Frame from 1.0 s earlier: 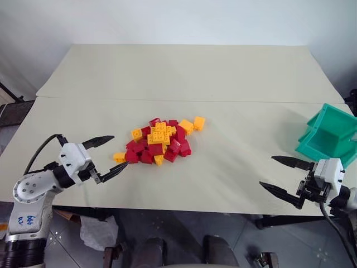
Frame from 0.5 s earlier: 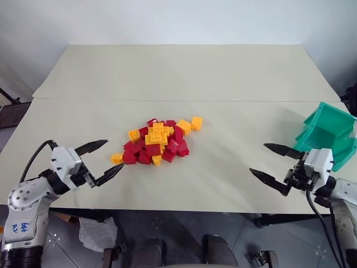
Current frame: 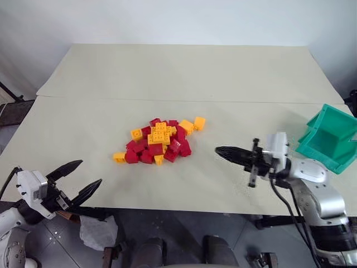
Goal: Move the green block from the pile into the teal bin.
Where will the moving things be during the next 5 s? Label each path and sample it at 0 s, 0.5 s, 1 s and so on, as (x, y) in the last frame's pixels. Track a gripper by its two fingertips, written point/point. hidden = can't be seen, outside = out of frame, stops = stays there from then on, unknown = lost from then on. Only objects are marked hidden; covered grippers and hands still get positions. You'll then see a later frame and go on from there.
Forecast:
green block: hidden hidden hidden (151, 140) (151, 140) (151, 141) (151, 141) (150, 143) (178, 120) (313, 98) (337, 121)
large yellow block cluster: (160, 134) (154, 135) (154, 122) (154, 112) (155, 112) (155, 112) (154, 112) (154, 112) (158, 111) (161, 111) (161, 112)
small red block: (185, 151) (180, 151) (180, 157) (181, 166) (182, 166) (181, 166) (181, 166) (181, 166) (184, 166) stops
small red block: (171, 156) (165, 157) (163, 159) (161, 163) (161, 164) (161, 164) (161, 164) (161, 164) (164, 163) stops
left gripper: (83, 160)/(102, 179) (94, 159)/(113, 176) (94, 158)/(115, 174) (97, 154)/(117, 171) (98, 153)/(118, 170) (99, 154)/(119, 171) (99, 150)/(120, 167) (103, 154)/(122, 173) (120, 148)/(137, 170) (144, 143)/(156, 167) (152, 138)/(162, 163)
right gripper: (216, 148)/(215, 151) (153, 150)/(153, 152) (148, 127)/(149, 129) (154, 130)/(154, 132) (151, 145)/(150, 150) (157, 137)/(150, 151) (155, 134)/(148, 152) (151, 135)/(148, 149) (180, 110)/(176, 127) (320, 93)/(307, 104) (343, 113)/(329, 121)

